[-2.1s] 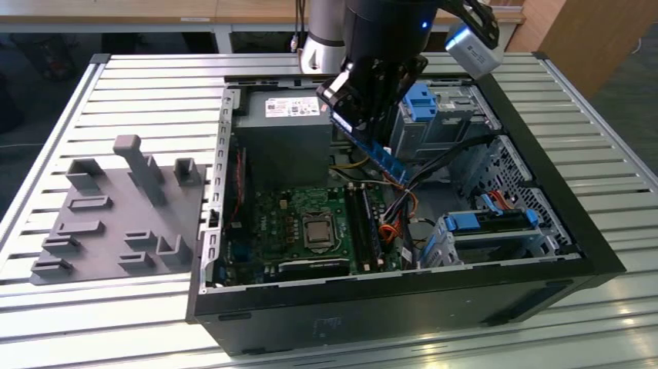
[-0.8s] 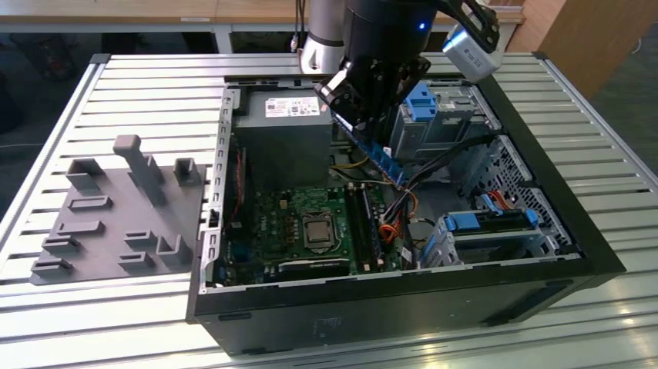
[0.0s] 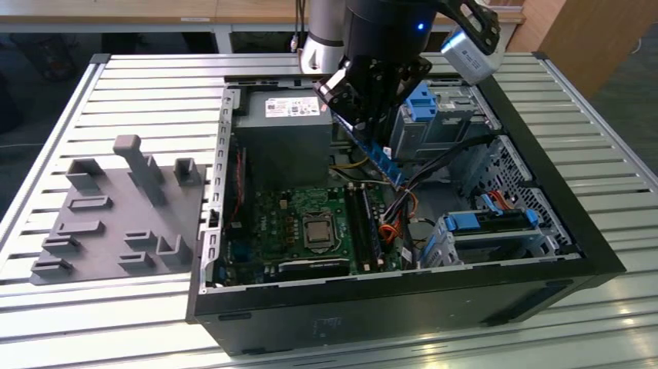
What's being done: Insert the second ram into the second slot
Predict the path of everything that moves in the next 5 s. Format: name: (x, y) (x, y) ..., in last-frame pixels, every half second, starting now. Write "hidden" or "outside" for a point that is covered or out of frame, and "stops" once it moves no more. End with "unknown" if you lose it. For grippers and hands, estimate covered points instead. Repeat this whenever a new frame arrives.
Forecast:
blue RAM stick: (367, 147) (367, 147) (368, 148) (368, 149) (368, 150) (368, 151) (368, 153) (368, 154) (368, 156) stops

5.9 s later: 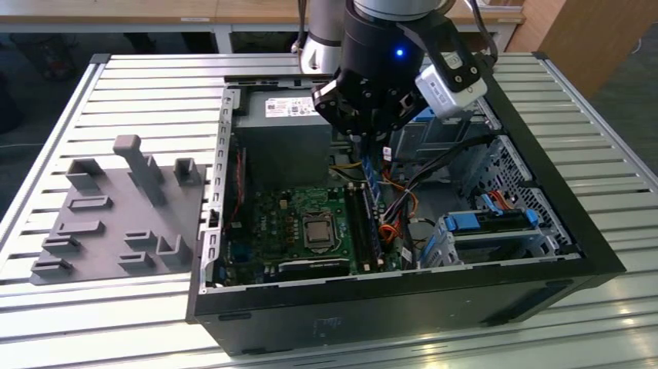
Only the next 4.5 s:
blue RAM stick: (367, 164) (367, 165) (367, 166) (367, 167) (367, 167) (367, 168) (366, 169) (365, 173) (365, 177) (364, 181)

